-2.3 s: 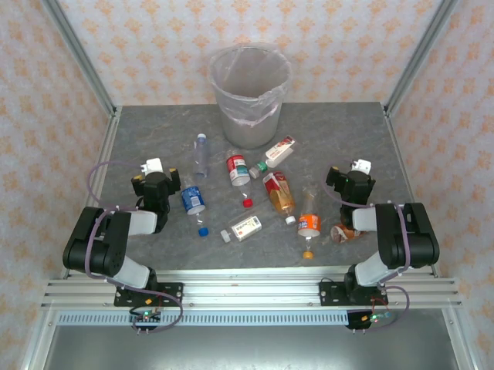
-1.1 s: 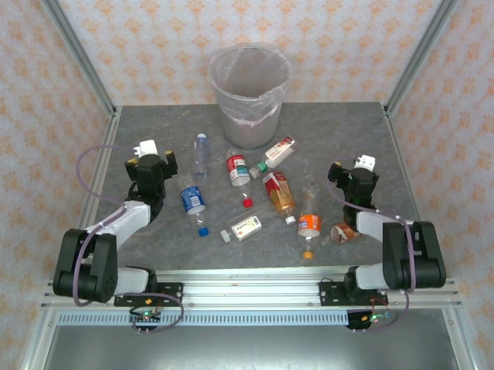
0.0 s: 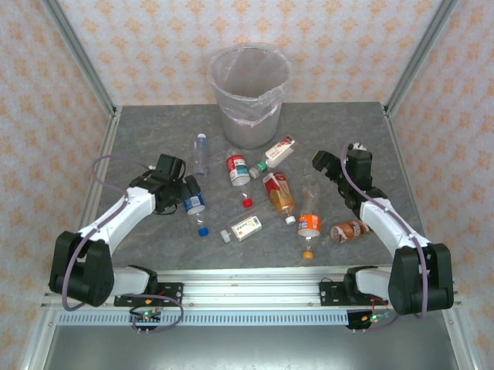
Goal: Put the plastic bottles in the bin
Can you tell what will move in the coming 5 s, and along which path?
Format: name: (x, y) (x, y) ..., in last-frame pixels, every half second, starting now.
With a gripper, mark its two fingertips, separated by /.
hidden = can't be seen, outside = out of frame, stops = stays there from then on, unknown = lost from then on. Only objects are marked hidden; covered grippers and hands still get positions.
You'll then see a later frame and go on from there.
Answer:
blue-label water bottle: (194, 203) (194, 203) (195, 203) (195, 201) (199, 178) (209, 127) (219, 76) (225, 68) (231, 70) (237, 79) (244, 100)
robot's left gripper: (167, 202)/(192, 189) (179, 208)/(204, 197) (186, 207)/(205, 200) (191, 204)/(204, 199) (185, 192)/(199, 187) (189, 144)/(203, 139) (212, 79)/(225, 74) (227, 53)/(241, 50) (226, 68)/(240, 66) (222, 72)/(240, 69) (220, 73)/(243, 69)
robot's right gripper: (320, 156)/(341, 168) (320, 157)/(342, 169) (321, 159)/(343, 172) (316, 156)/(338, 167) (312, 152)/(332, 161) (307, 151)/(325, 159) (304, 152)/(322, 160) (304, 156)/(322, 163) (305, 157)/(324, 165) (306, 159)/(325, 167) (309, 160)/(329, 169)

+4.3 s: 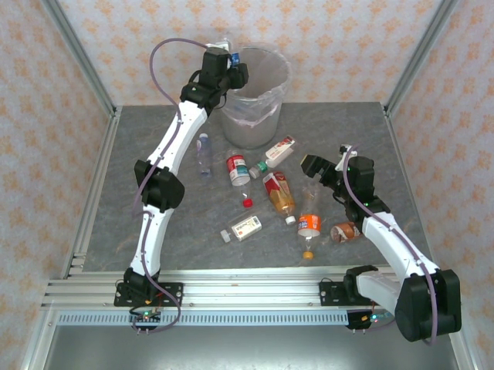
blue-label water bottle: (234, 71) (241, 92) (248, 113) (249, 117) stops
orange-label soda bottle: (310, 219) (310, 219) (310, 219) (310, 219) (310, 219) (310, 219) (310, 218) (311, 210) (309, 178) (307, 147) (293, 107)
robot's left gripper: (224, 71)/(240, 69) (222, 72)/(241, 69) (220, 72)/(244, 67) (205, 84)/(232, 77) (185, 129)/(211, 119) (167, 145)/(194, 132) (164, 149)/(191, 136) (165, 151)/(192, 138) (166, 155)/(192, 141) (166, 156)/(191, 141) (164, 159)/(190, 145)
robot's right gripper: (306, 159)/(325, 167) (308, 159)/(328, 168) (314, 166)/(335, 177) (313, 184)/(335, 197) (303, 189)/(326, 200) (301, 196)/(322, 203) (304, 200)/(322, 206) (309, 194)/(325, 199) (314, 165)/(330, 170) (305, 122)/(321, 126) (283, 81)/(299, 84)

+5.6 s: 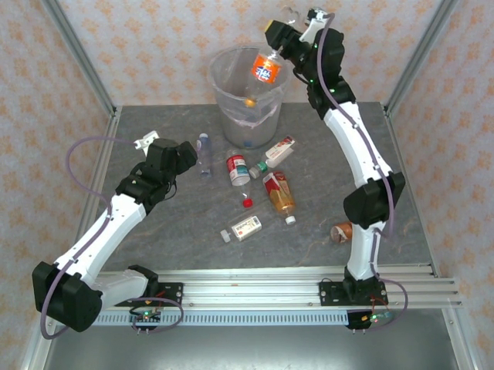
blue-label water bottle: (249, 117) (249, 117) (249, 123) (251, 132) stops
orange-label soda bottle: (272, 57) (272, 59) (268, 83) (265, 102) (262, 111) stops
bin with plastic liner: (250, 95) (250, 95) (249, 100) (254, 110) stops
white-label bottle with green neck: (274, 156) (274, 156) (274, 156) (281, 162) stops
robot's left gripper: (160, 163)/(185, 149) (158, 163)/(184, 148) (158, 163)/(184, 148) (160, 164)/(186, 150) (161, 165)/(187, 151) (162, 166)/(188, 152) (167, 169)/(192, 155) (175, 171)/(200, 160) (175, 166)/(200, 155) (186, 157)/(211, 150) (187, 154)/(210, 147)
robot's right gripper: (269, 24)/(282, 30) (269, 27)/(284, 31) (258, 57)/(273, 57) (253, 83)/(267, 82) (248, 90)/(267, 87) (245, 87)/(265, 85) (246, 63)/(267, 61) (257, 62)/(285, 60) (269, 77)/(299, 71) (284, 111)/(314, 108) (294, 123)/(323, 124)

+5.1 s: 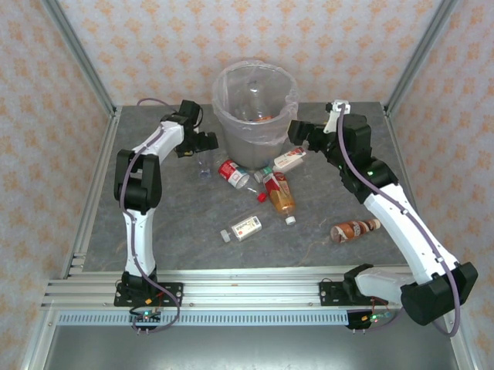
clear bluish bottle with white cap: (204, 156) (204, 156) (202, 156) (201, 153) (198, 144) (186, 120) (205, 100) (233, 82) (244, 84) (245, 108) (247, 128)
robot's left gripper: (189, 153)/(212, 147) (194, 156)/(215, 152) (194, 157)/(210, 155) (196, 156)/(207, 154) (192, 143)/(203, 141) (179, 120)/(191, 117) (206, 86)/(218, 84) (235, 62)/(247, 60) (236, 81)/(248, 81) (232, 89)/(251, 88) (234, 88)/(259, 87)
robot's right gripper: (295, 122)/(323, 124) (296, 124)/(324, 126) (294, 126)/(322, 129) (297, 127)/(324, 133) (306, 134)/(334, 142) (307, 134)/(335, 141) (311, 134)/(339, 138) (311, 140)/(340, 142) (320, 141)/(348, 145) (319, 144)/(347, 150) (319, 144)/(346, 151)

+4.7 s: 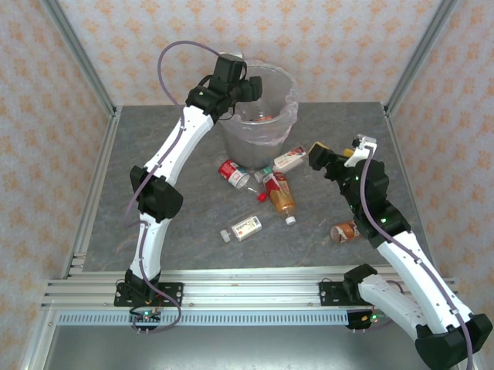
clear bluish bottle with white cap: (245, 119) (248, 133) stops
brown coffee bottle: (354, 230) (354, 230) (354, 230) (354, 230) (354, 229) (354, 227) (354, 227) (350, 221) (341, 207) (327, 181) (314, 144)
robot's left gripper: (231, 86)/(254, 84) (237, 87)/(261, 85) (221, 92)/(249, 90) (183, 125)/(211, 118) (156, 150)/(184, 137) (159, 160)/(186, 147) (172, 164)/(199, 152) (173, 178)/(198, 164) (176, 176)/(200, 162) (179, 178)/(202, 163) (183, 178)/(205, 163)
robot's right gripper: (318, 144)/(345, 151) (319, 147)/(347, 156) (338, 170)/(362, 187) (360, 189)/(377, 213) (364, 208)/(370, 236) (351, 213)/(354, 238) (351, 218)/(353, 238) (352, 223)/(353, 237) (344, 198)/(346, 212) (321, 176)/(325, 187) (306, 138)/(309, 149)

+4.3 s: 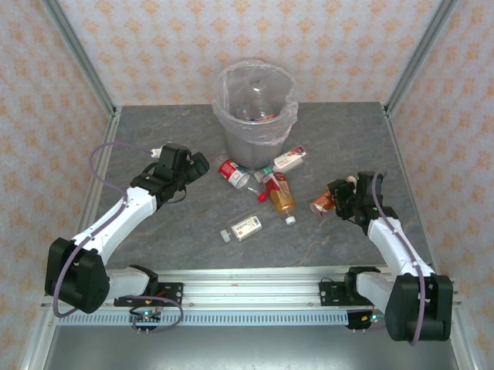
brown coffee bottle: (333, 196) (319, 159) (305, 122) (292, 85) (272, 82) (261, 95) (255, 110) (255, 127) (255, 129) hidden hidden
robot's left gripper: (178, 177)/(201, 162) (181, 178)/(204, 162) (186, 178)/(208, 164) (194, 174)/(218, 164) (191, 176)/(216, 165) (186, 176)/(212, 165) (186, 176)/(212, 165) (187, 177)/(213, 167) (188, 179)/(213, 169) (197, 183)/(222, 173) (216, 193)/(243, 196)
robot's right gripper: (330, 187)/(334, 200) (312, 157)/(316, 168) (299, 108)/(303, 118) (285, 76)/(290, 86) (261, 75)/(272, 79) (252, 96)/(263, 98) (241, 106)/(253, 107) (235, 108)/(251, 108) (238, 97)/(257, 97) (254, 94)/(281, 91) (289, 141)/(317, 138)

